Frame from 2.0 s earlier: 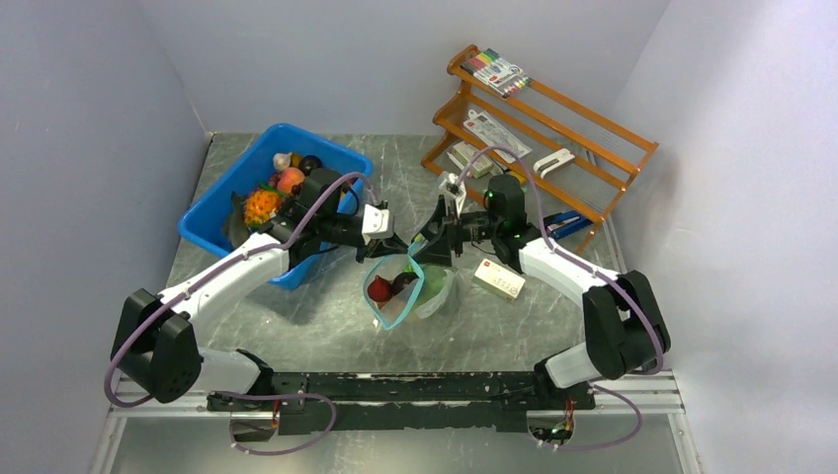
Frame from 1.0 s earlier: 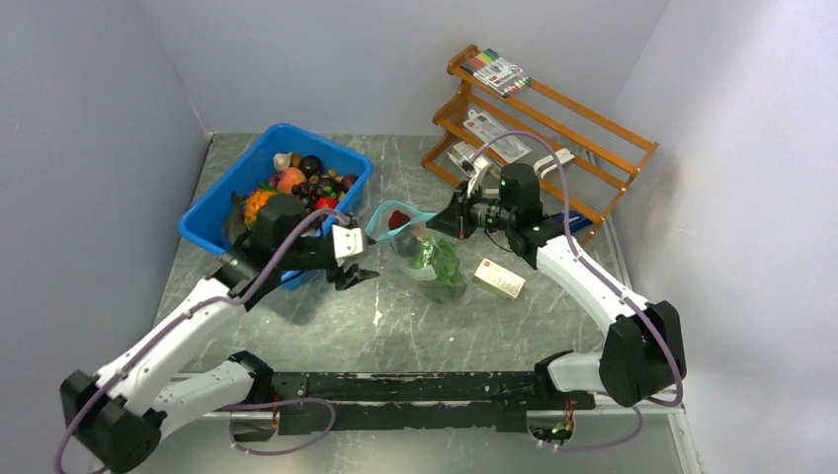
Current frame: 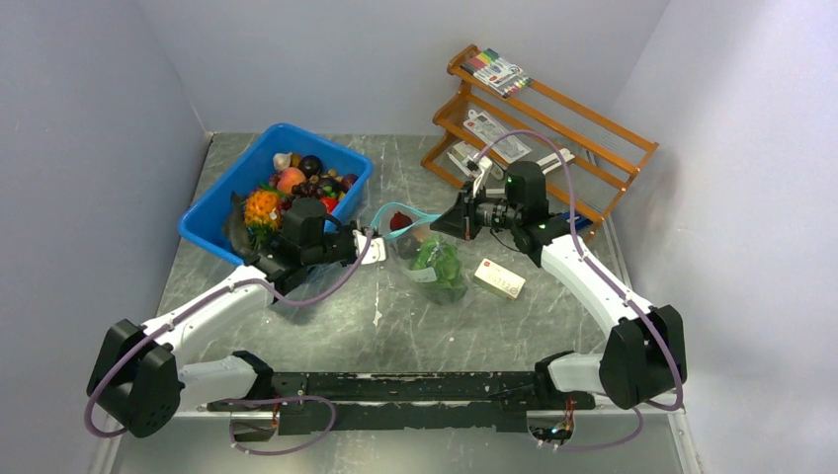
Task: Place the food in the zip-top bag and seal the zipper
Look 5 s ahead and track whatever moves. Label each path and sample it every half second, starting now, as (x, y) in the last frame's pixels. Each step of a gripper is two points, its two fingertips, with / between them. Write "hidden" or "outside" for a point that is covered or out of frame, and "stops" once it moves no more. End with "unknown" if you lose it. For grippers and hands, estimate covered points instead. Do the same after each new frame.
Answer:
clear zip-top bag with food: (424, 254) (416, 255) (409, 255) (388, 277) (360, 286) (360, 284) (356, 290) (355, 294) (354, 297) stops
robot's left gripper: (382, 237)/(382, 240) (372, 239)/(372, 241) (351, 241)/(351, 246) (355, 225)/(358, 266) (366, 237)/(364, 280) (374, 259)/(373, 265) (372, 266)/(372, 269) (371, 270)/(371, 273) (371, 273)/(371, 276) (372, 275)/(372, 277) (375, 263)/(370, 291)
robot's right gripper: (431, 225)/(433, 224) (445, 210)/(447, 209) (436, 228)/(437, 227) (400, 252)/(400, 250) (375, 263)/(375, 260) (376, 263)/(376, 260) (395, 295)/(397, 268) (387, 283)/(388, 269) (391, 284)/(395, 258) (388, 283)/(389, 270) (389, 282)/(389, 280)

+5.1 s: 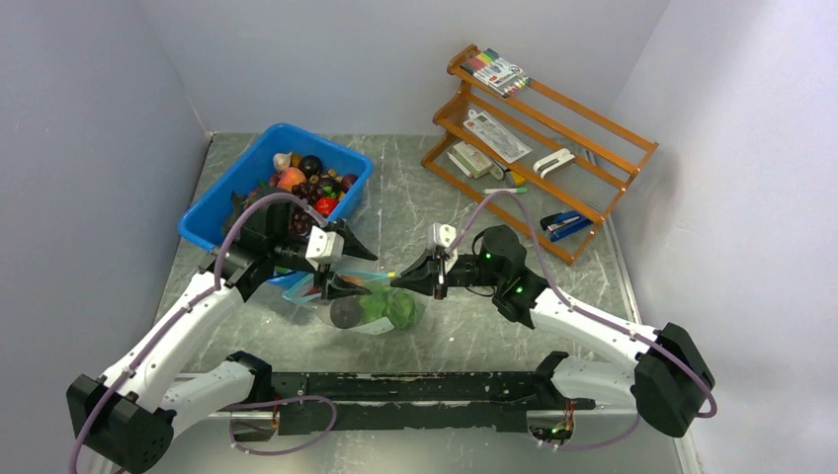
clear zip-top bag with food: (359, 301) (359, 301) (359, 300) (359, 300) (373, 302) (384, 305) (380, 301) (371, 294) (358, 296) (349, 302) (354, 305)
robot's left gripper: (376, 259)/(371, 290) (389, 266)/(387, 285) (392, 269)/(391, 281) (393, 272)/(393, 275) (390, 267)/(389, 270) (391, 270)/(391, 273) (390, 270)/(390, 273) (374, 268)/(374, 271) (359, 268)/(359, 271) (353, 276)/(354, 280) (359, 278)/(359, 281)
robot's right gripper: (390, 283)/(390, 281) (389, 280)/(390, 278) (388, 278)/(388, 276) (388, 276)/(388, 274) (398, 274)/(398, 272) (397, 279)/(399, 266) (393, 271)/(393, 269) (397, 260)/(398, 258) (414, 239)/(415, 237) (424, 245)/(428, 236) (382, 279)/(385, 250)

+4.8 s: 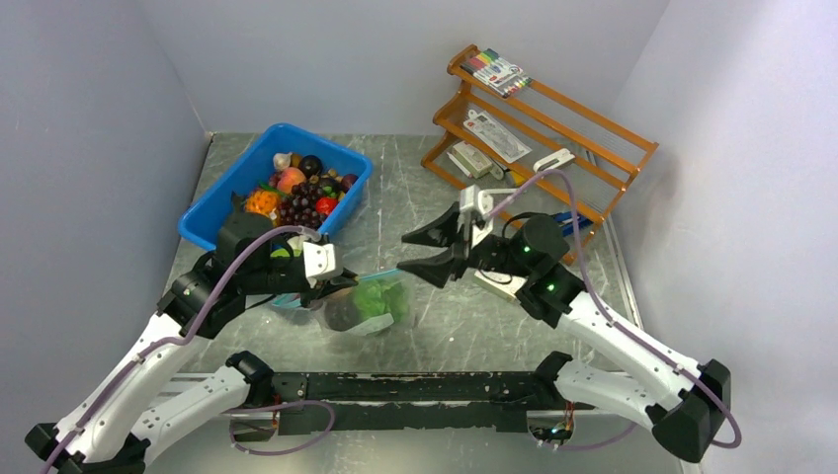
clear zip-top bag with food: (351, 302) (359, 309) (359, 305) (370, 300) (382, 291) (393, 284) (400, 284) (404, 306) (407, 295) (411, 274) (417, 259)
robot's left gripper: (357, 277)/(358, 281) (362, 280)/(363, 283) (365, 281)/(366, 284) (363, 277)/(363, 281) (352, 273)/(352, 276) (342, 269)/(343, 273) (338, 270)/(338, 273) (344, 278)/(345, 282) (329, 231)/(352, 271) (315, 231)/(346, 266) (301, 231)/(338, 255)
robot's right gripper: (397, 261)/(401, 237) (369, 295)/(370, 261) (365, 290)/(365, 281) (379, 278)/(379, 275) (397, 256)/(398, 254) (425, 238)/(426, 236) (425, 251)/(426, 249) (422, 276)/(423, 274) (423, 252)/(425, 251) (423, 222)/(424, 222) (418, 219)/(446, 203)

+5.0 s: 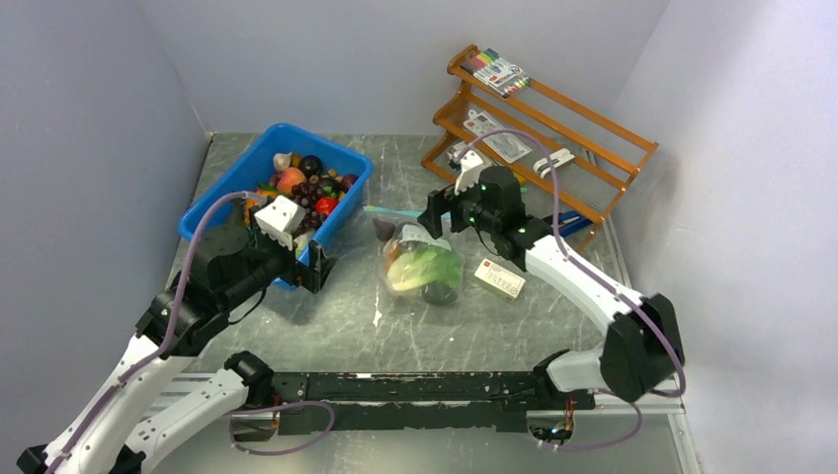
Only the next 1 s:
robot's left gripper: (300, 231)/(337, 255) (286, 226)/(328, 239) (276, 213)/(318, 225)
robot's right gripper: (419, 218)/(448, 202) (441, 200)/(478, 191) (459, 192)/(498, 189)

